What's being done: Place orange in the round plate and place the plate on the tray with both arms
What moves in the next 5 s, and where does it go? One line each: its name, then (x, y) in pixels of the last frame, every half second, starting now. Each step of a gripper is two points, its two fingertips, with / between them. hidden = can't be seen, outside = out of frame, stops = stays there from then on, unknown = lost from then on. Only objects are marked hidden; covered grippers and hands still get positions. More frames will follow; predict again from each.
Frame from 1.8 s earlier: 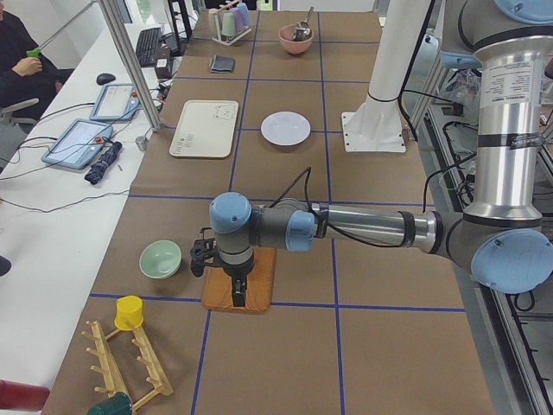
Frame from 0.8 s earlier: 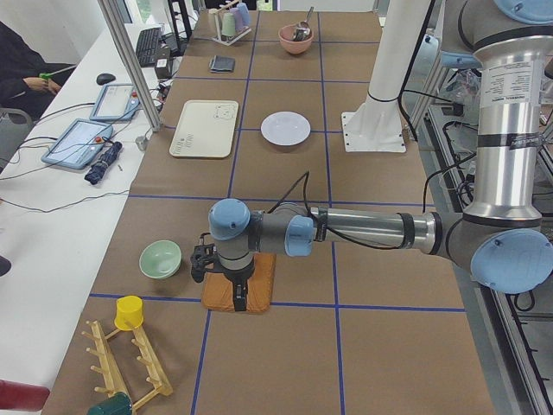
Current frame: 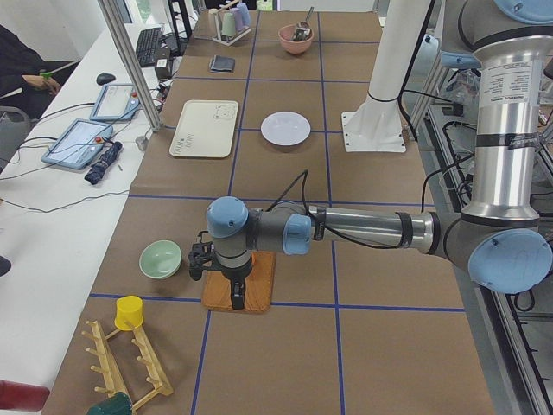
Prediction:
orange: (245, 259) (245, 259) (245, 259) (245, 259) (245, 259) (245, 259) (245, 259) (245, 259) (249, 237) (260, 190) (270, 143)
robot's left gripper: (240, 304)/(241, 273) (226, 285)/(230, 255) (223, 266)/(229, 240) (225, 273)/(230, 247) (231, 270)/(234, 245) (238, 267)/(241, 243) (243, 267)/(247, 244) (246, 269)/(249, 247) (247, 260)/(249, 243) (244, 209)/(245, 193) (268, 147)/(265, 135)

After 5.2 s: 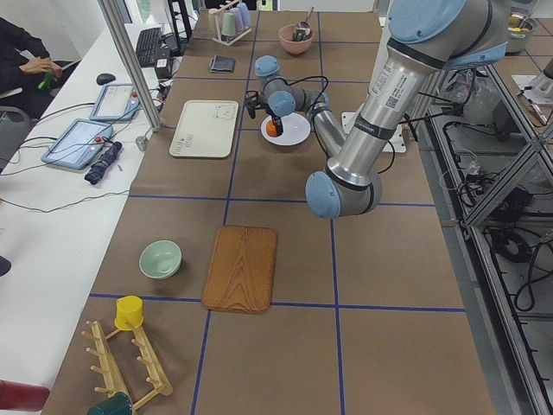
orange: (273, 128) (282, 124) (287, 123) (287, 125) stops
robot's left gripper: (279, 136)/(275, 124) (293, 125)/(289, 115) (293, 130)/(289, 119) (292, 133)/(288, 122) (292, 133)/(287, 121) (289, 128)/(285, 113) (263, 141)/(263, 125) (228, 172)/(228, 155) (212, 196)/(216, 175) (212, 210)/(215, 188) (211, 214)/(213, 192)
robot's right gripper: (265, 5)/outside (265, 6)/outside (265, 6)/(265, 0) (265, 7)/(265, 1) (265, 7)/(265, 1) (264, 7)/(264, 2) (261, 23)/(262, 18) (258, 42)/(261, 38) (259, 62)/(264, 60) (266, 86)/(271, 86) (272, 98)/(277, 101)

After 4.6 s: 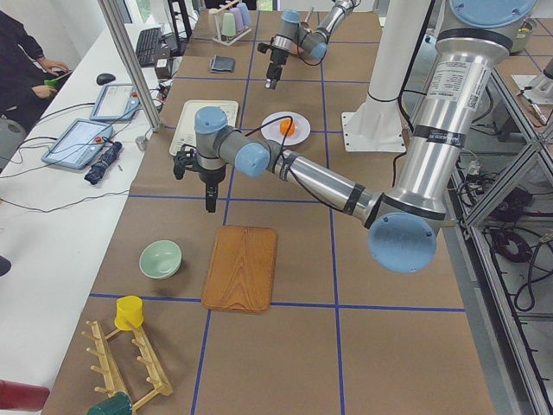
robot's right gripper: (267, 89)/(273, 90) (273, 100)/(279, 103) (276, 106)/(282, 108) (279, 110)/(284, 112) (281, 113)/(287, 115) (284, 116)/(290, 119) (284, 119)/(290, 121) (284, 119)/(290, 122) (284, 121)/(288, 123) stops

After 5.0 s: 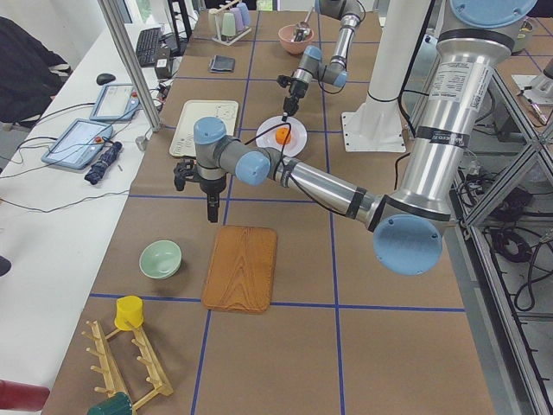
orange: (283, 136) (281, 139) (279, 142) (273, 142) (252, 131) (232, 120) (212, 116) (200, 119) hidden hidden hidden
white round plate: (282, 137) (281, 137) (281, 137) (277, 135) (258, 125) (238, 115) (219, 111) (206, 115) (209, 119) stops
robot's right gripper: (283, 121)/(285, 122) (283, 121)/(285, 122) (283, 120)/(284, 121) (282, 120)/(283, 120) (275, 115)/(276, 115) (254, 101)/(254, 102) (226, 98)/(226, 98) (217, 104)/(217, 104) (219, 109)/(220, 109) (224, 105)/(232, 108) (231, 83)/(239, 80)

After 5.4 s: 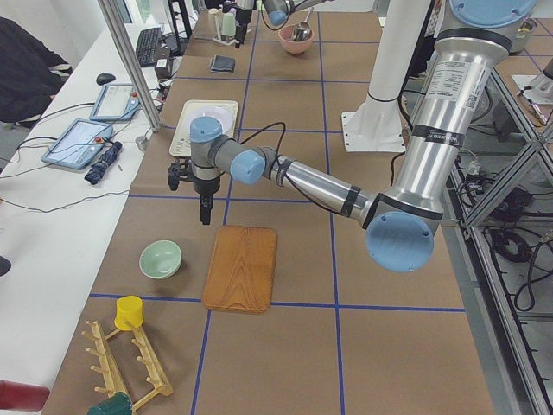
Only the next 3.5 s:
robot's left gripper: (206, 224)/(208, 203) (212, 225)/(214, 203) (213, 246)/(218, 222) (222, 267)/(229, 240) (243, 280)/(246, 251) (254, 297)/(253, 266) (257, 304)/(255, 273) (256, 304)/(255, 273)
robot's right gripper: (239, 48)/(243, 43) (259, 22)/(259, 17) (271, 5)/outside (280, 1)/outside (278, 6)/outside stops

